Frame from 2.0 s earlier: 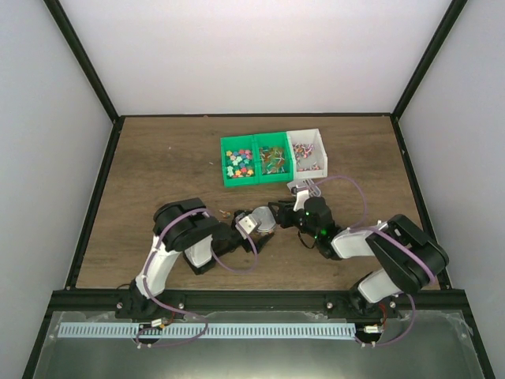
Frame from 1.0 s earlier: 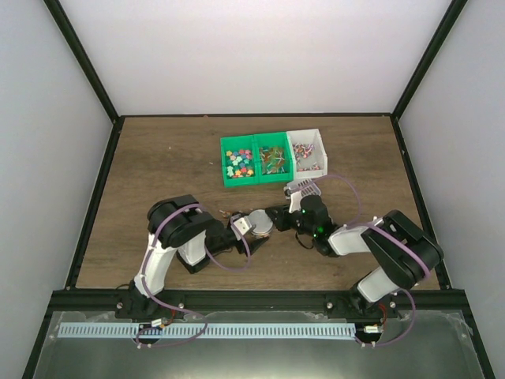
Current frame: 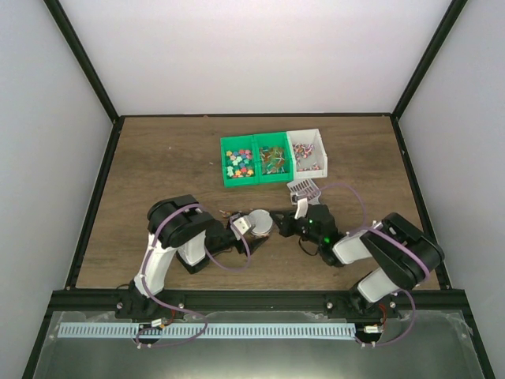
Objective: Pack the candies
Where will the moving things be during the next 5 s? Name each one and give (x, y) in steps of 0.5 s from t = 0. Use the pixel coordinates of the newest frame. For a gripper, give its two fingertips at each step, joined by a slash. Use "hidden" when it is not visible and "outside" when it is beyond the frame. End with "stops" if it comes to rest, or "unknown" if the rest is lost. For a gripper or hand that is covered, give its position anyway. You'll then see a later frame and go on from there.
robot's left gripper: (255, 217)/(267, 236) (252, 214)/(266, 233) (253, 219)/(264, 240) (255, 224)/(264, 246) stops
robot's right gripper: (270, 214)/(270, 214) (270, 249)/(270, 249) (275, 219)/(278, 218) (261, 212)/(263, 212) (264, 215)/(264, 215) (269, 222)/(269, 222) (271, 228)/(271, 228) (267, 249)/(267, 249) (266, 214)/(269, 213) (266, 218)/(267, 218) (263, 218)/(264, 218)

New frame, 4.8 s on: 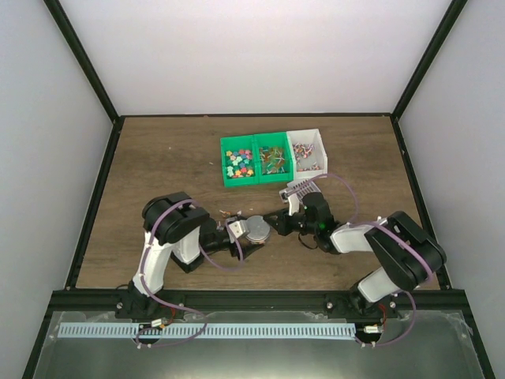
robot's right gripper: (263, 218)/(264, 217) (263, 217)/(264, 217) (268, 222)/(268, 222) (265, 254)/(265, 254) (270, 218)/(272, 218) (260, 213)/(262, 213) (255, 207)/(258, 205) (257, 207)/(258, 206) (258, 208)/(258, 208) (265, 214)/(265, 214) (268, 230)/(268, 230)

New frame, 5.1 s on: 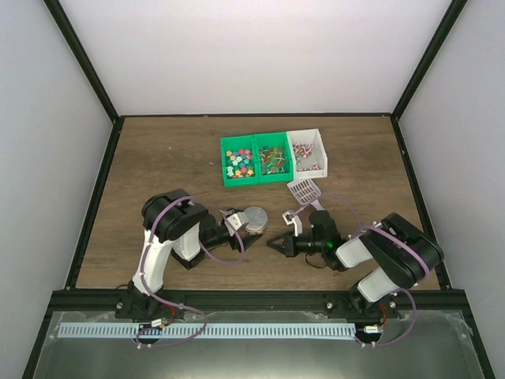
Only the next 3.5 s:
candy jar with silver lid: (255, 220) (249, 212) stops
robot's left gripper: (249, 215)/(260, 235) (242, 205)/(258, 224) (234, 188)/(254, 205) (205, 177)/(230, 186) (171, 163)/(203, 163) (165, 174)/(195, 173) (161, 174)/(192, 175) (148, 178)/(178, 175)
robot's right gripper: (268, 242)/(268, 242) (272, 228)/(276, 227) (277, 229)/(286, 226) (282, 199)/(306, 197) (307, 179)/(338, 180) (333, 177)/(364, 179) (331, 178)/(361, 176) (331, 176)/(361, 175)

